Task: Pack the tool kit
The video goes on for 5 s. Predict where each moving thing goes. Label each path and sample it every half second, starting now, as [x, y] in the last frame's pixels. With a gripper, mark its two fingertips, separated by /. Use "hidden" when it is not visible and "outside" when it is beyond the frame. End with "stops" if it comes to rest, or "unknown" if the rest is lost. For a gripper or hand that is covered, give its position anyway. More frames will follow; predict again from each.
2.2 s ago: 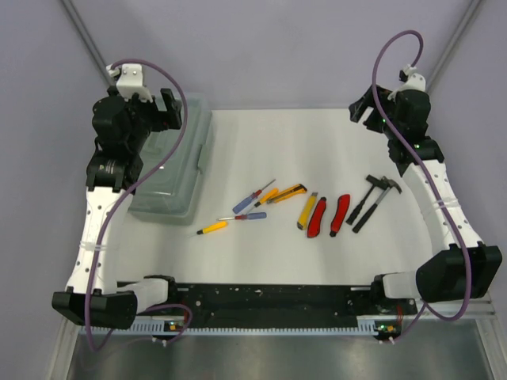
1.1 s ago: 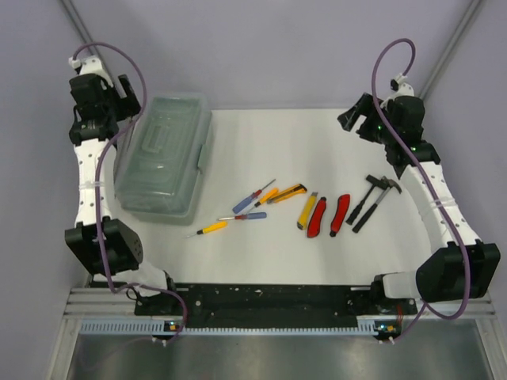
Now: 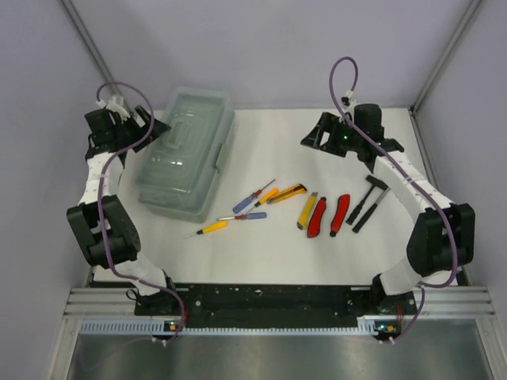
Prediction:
green toolbox with clear lid: [186, 155] [196, 154] [201, 153] [206, 153] [214, 142] stops
robot's left gripper: [155, 138]/[170, 127] [179, 133]/[191, 119] [143, 130]/[158, 115] [168, 160]/[179, 145] [181, 147]/[192, 135] [179, 127]/[193, 117] [186, 126]/[196, 115] [189, 129]/[199, 118] stops
robot's right gripper: [302, 142]/[319, 147] [274, 152]/[289, 158] [246, 151]/[259, 158] [240, 155]/[251, 162] [245, 146]/[255, 155] [252, 142]/[262, 153] [253, 131]/[257, 141] [252, 132]/[253, 143] [251, 133]/[251, 145] stops

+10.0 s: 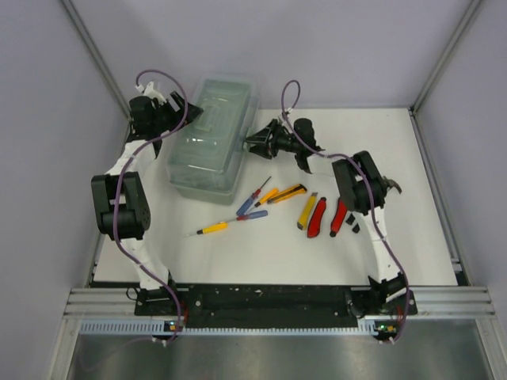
green toolbox with clear lid: [213, 139] [214, 139] [217, 139] [226, 143] [230, 147] [236, 149] [250, 153] [253, 155] [254, 156] [253, 156] [250, 155]
blue and red screwdriver: [253, 196] [253, 196] [253, 196] [255, 197] [257, 198] [264, 200] [281, 203] [284, 204] stops
blue and red screwdriver: [245, 217] [245, 217] [245, 217] [245, 219] [247, 225] stops
yellow screwdriver: [262, 200] [262, 200] [262, 200] [262, 201] [264, 202] [269, 204] [286, 208] [289, 210] stops
orange and black box cutter: [288, 193] [288, 193] [288, 193] [288, 193] [288, 193] [291, 194] [302, 196] stops
robot's left gripper: [192, 123]/[206, 115] [193, 123]/[207, 114] [196, 122]/[208, 112] [201, 128]/[212, 115] [201, 132]/[214, 119] [205, 137]/[215, 126] [222, 141]/[231, 129] [226, 142]/[235, 133] [226, 143]/[233, 135] [224, 143]/[233, 135] [217, 143]/[229, 135]
robot's right gripper: [243, 142]/[246, 149] [246, 140]/[251, 148] [252, 141]/[255, 150] [263, 144]/[264, 161] [284, 134]/[294, 147] [254, 111]/[270, 116] [240, 126]/[253, 128] [234, 128]/[247, 129] [232, 128]/[244, 132] [235, 122]/[242, 130] [233, 120]/[238, 127]

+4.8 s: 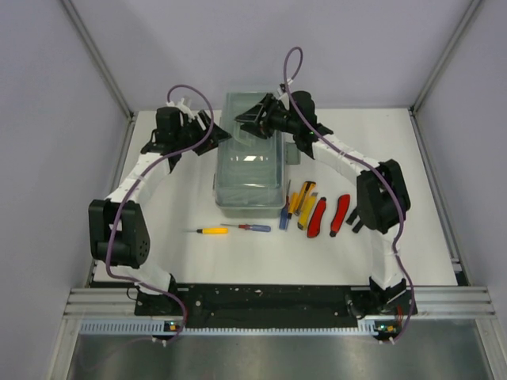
green toolbox with clear lid: [250, 155] [250, 155] [250, 155] [250, 155] [250, 154] [246, 151] [247, 147] [245, 142] [241, 136] [237, 133] [235, 133]
robot's left gripper: [220, 144]/[231, 136] [216, 138]/[230, 131] [235, 138]/[244, 134] [239, 136]/[244, 134] [241, 133]/[243, 131] [240, 125]/[241, 124] [234, 116]/[234, 116] [226, 112]/[226, 111] [198, 107]/[198, 107] [181, 114]/[182, 114] [175, 121]/[181, 115]
robot's right gripper: [234, 120]/[239, 128] [233, 120]/[237, 127] [233, 121]/[237, 128] [237, 122]/[242, 130] [271, 121]/[280, 128] [292, 149]/[302, 155] [289, 155]/[299, 159] [283, 167]/[290, 170] [286, 163]/[289, 164] [293, 157]/[296, 158] [296, 155]/[299, 157]

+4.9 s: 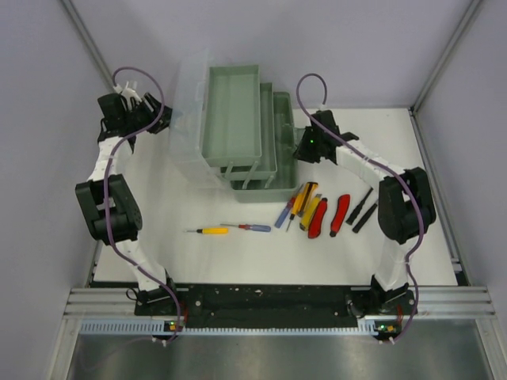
green toolbox with clear lid: [235, 133] [233, 133] [231, 134] [230, 134] [230, 135] [229, 135] [228, 135] [224, 138] stops
robot's left gripper: [175, 119]/[181, 113] [167, 124]/[173, 117] [170, 140]/[175, 133] [167, 148]/[171, 144] [166, 161]/[169, 158] [164, 167]/[166, 165] [154, 166]/[156, 164] [142, 151]/[147, 146] [141, 144]/[148, 137] [120, 111]/[142, 95] [163, 83]/[184, 78]
robot's right gripper: [295, 156]/[298, 157] [296, 155]/[299, 156] [295, 155]/[297, 157] [294, 155]/[297, 157] [294, 154]/[296, 156] [292, 153]/[295, 154] [291, 151]/[293, 153] [289, 151]/[291, 152] [289, 150]/[293, 152] [289, 133]/[311, 141] [326, 151]/[347, 162]

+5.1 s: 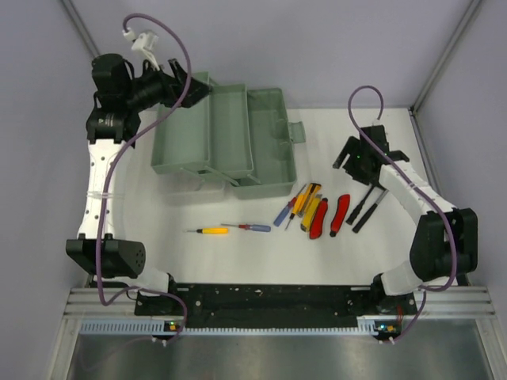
black mallet: [366, 197] [366, 197] [366, 197] [365, 196] [354, 167] [317, 126] [271, 140] [268, 144] [263, 148] stops
robot's left gripper: [190, 85]/[209, 86] [207, 96]/[223, 99] [204, 97]/[221, 99] [194, 91]/[214, 94] [192, 91]/[213, 93] [191, 91]/[212, 92] [192, 93]/[212, 94] [192, 94]/[213, 94] [192, 94]/[213, 94] [192, 94]/[212, 94] [190, 110]/[212, 107]
robot's right gripper: [336, 166]/[354, 176] [358, 188]/[368, 195] [359, 195]/[368, 202] [364, 198]/[364, 199] [368, 168]/[369, 169] [300, 112]/[300, 112] [267, 139]/[268, 139] [266, 144]/[267, 144] [262, 142]/[267, 141] [263, 130]/[270, 130] [305, 120]/[318, 123]

